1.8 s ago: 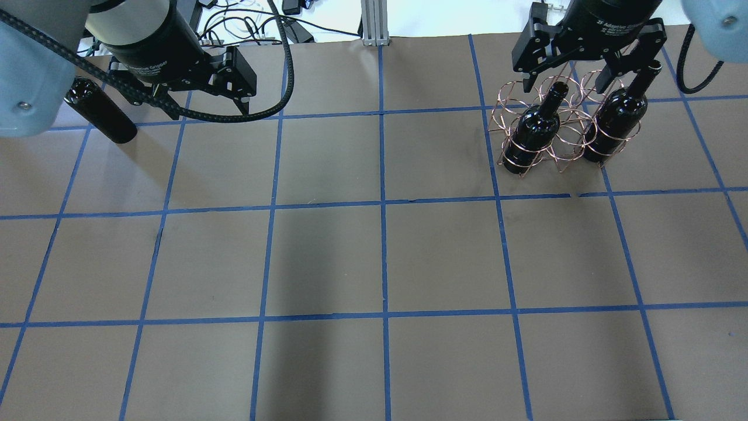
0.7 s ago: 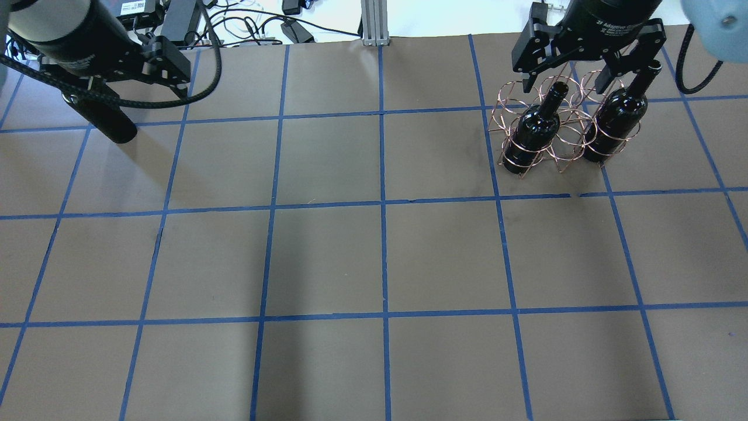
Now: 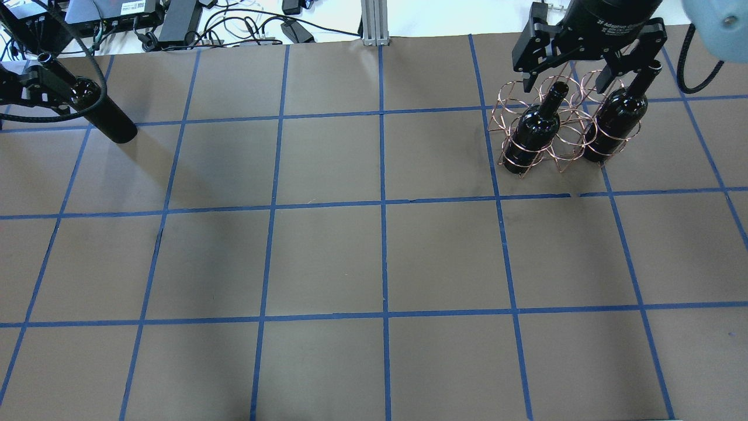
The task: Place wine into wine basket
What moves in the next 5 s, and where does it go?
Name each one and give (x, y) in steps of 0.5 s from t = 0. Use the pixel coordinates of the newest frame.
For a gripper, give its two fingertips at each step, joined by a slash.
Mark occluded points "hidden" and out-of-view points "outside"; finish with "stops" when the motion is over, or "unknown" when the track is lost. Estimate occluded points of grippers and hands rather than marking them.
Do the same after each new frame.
robot's left gripper: (2, 125)/(64, 114) outside/(53, 118) (13, 130)/(60, 121) (19, 124)/(64, 118) (19, 92)/(66, 93) (19, 80)/(65, 83) (28, 67)/(69, 69) (31, 60)/(69, 63) (38, 69)/(71, 70) (41, 75)/(70, 75) (41, 66)/(70, 67)
robot's right gripper: (529, 88)/(596, 89) (529, 88)/(596, 89) (529, 88)/(597, 89) (529, 89)/(597, 90) (529, 89)/(597, 90) (529, 89)/(597, 90) (528, 88)/(595, 89) (527, 97)/(593, 98) (525, 111)/(590, 112) (526, 103)/(592, 104) (526, 99)/(592, 100)

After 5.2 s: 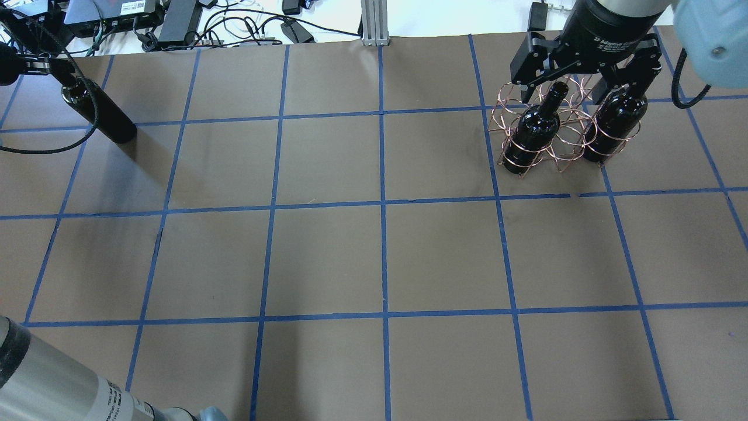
dark wine bottle: (96, 106) (95, 107) (93, 105) (125, 96) (185, 93) (258, 114) (299, 137) (313, 158) (304, 158) (303, 159) (303, 170)
robot's left gripper: (43, 65)/(71, 66) (53, 68)/(67, 68) (52, 64)/(66, 65) (86, 49)/(101, 51) (154, 42)/(170, 44) (239, 63)/(255, 66) (295, 87)/(313, 91) (301, 112)/(319, 115) (290, 112)/(307, 114) (288, 115)/(306, 117) (286, 127)/(304, 128)
robot's right gripper: (526, 99)/(592, 100) (525, 101)/(591, 102) (527, 96)/(592, 97) (530, 94)/(595, 95) (543, 90)/(608, 93) (543, 90)/(608, 93) (541, 91)/(606, 94) stops

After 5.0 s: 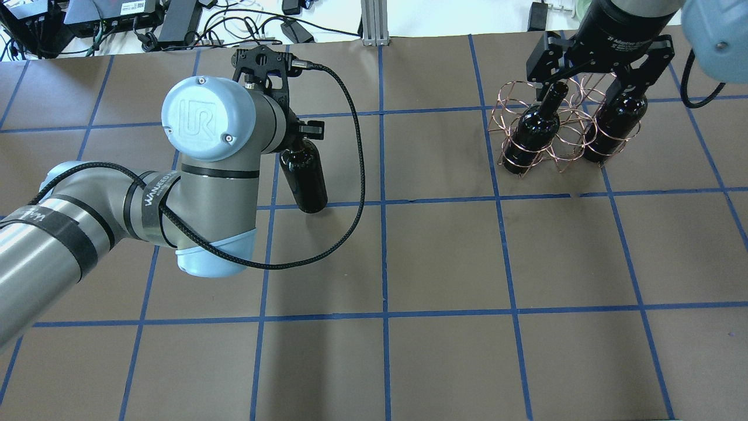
dark wine bottle: (303, 171) (303, 181) (301, 184) (300, 184) (299, 184) (302, 185) (305, 186) stops
robot's left gripper: (286, 128)/(303, 129) (286, 139)/(303, 140) (285, 141)/(302, 142) (282, 141)/(299, 141) (282, 141)/(299, 142) (285, 142)/(302, 142) (286, 142)/(303, 142) (283, 142)/(306, 141) (279, 142)/(309, 141) (264, 144)/(306, 143) (232, 140)/(279, 134)
robot's right gripper: (542, 97)/(607, 99) (543, 96)/(608, 98) (550, 96)/(616, 97) (547, 95)/(614, 97) (545, 94)/(612, 96) (541, 90)/(609, 93) (543, 88)/(611, 90) (543, 89)/(611, 92) (542, 89)/(610, 92) (541, 89)/(609, 92) (501, 93)/(568, 96)

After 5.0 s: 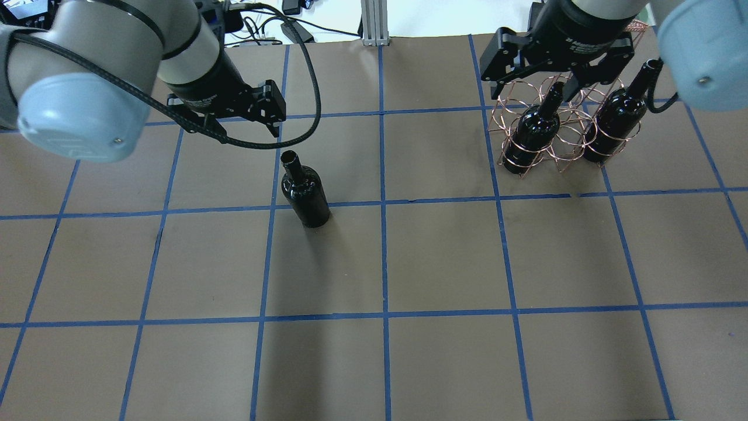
robot's left gripper: (225, 138)/(274, 131) (147, 137)/(201, 129) (99, 140)/(159, 136) (95, 145)/(157, 141) stops
robot's right gripper: (494, 94)/(560, 97) (408, 103)/(471, 106) (325, 125)/(384, 129) (278, 153)/(333, 156) (268, 171)/(321, 173) (268, 170)/(316, 172) (272, 171)/(315, 172) (284, 169)/(306, 170) (279, 164)/(308, 165) (282, 161)/(309, 163) (287, 162)/(305, 163)

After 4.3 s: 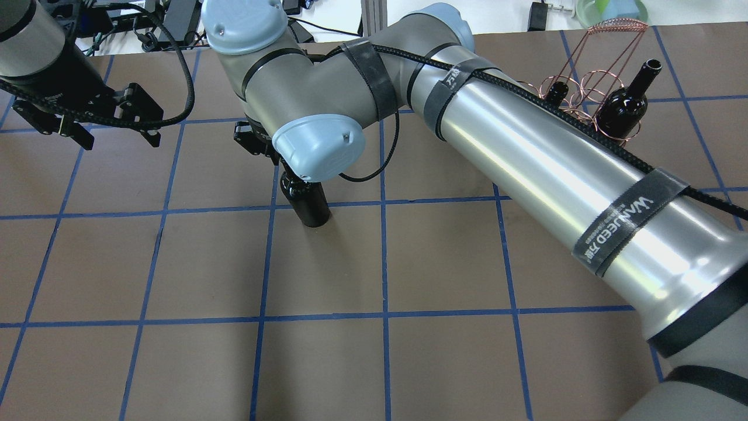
dark wine bottle: (305, 192) (314, 186) (324, 180) (407, 151) (516, 119) (584, 110) (623, 105) (610, 92) (599, 89) (592, 97) (588, 102)
robot's right gripper: (281, 162)/(309, 163) (287, 162)/(305, 163) (297, 153)/(316, 153) (387, 114)/(409, 112) (519, 68)/(542, 63) (600, 57)/(624, 49) (649, 49)/(671, 41) (633, 35)/(653, 28) (620, 41)/(638, 34) (613, 53)/(630, 46) (607, 57)/(623, 50)

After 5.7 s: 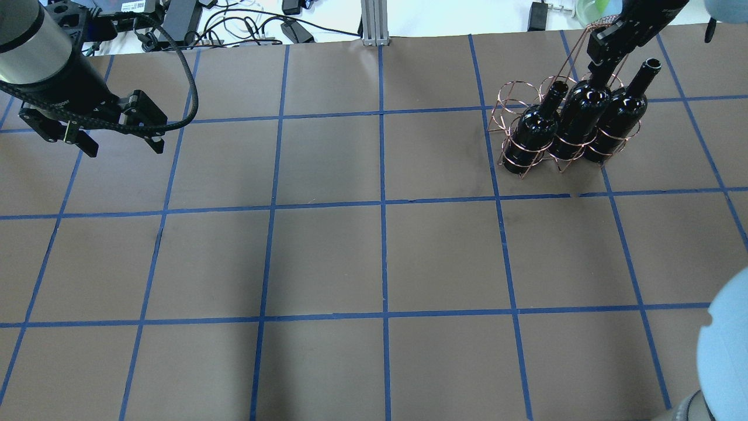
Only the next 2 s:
robot's left gripper: (99, 153)/(160, 149) (99, 153)/(160, 149) (100, 153)/(161, 149) (114, 152)/(175, 146) (162, 150)/(225, 147)
robot's right gripper: (596, 70)/(611, 64) (591, 80)/(606, 75) (589, 83)/(607, 76) (596, 74)/(646, 60) (604, 70)/(672, 73)

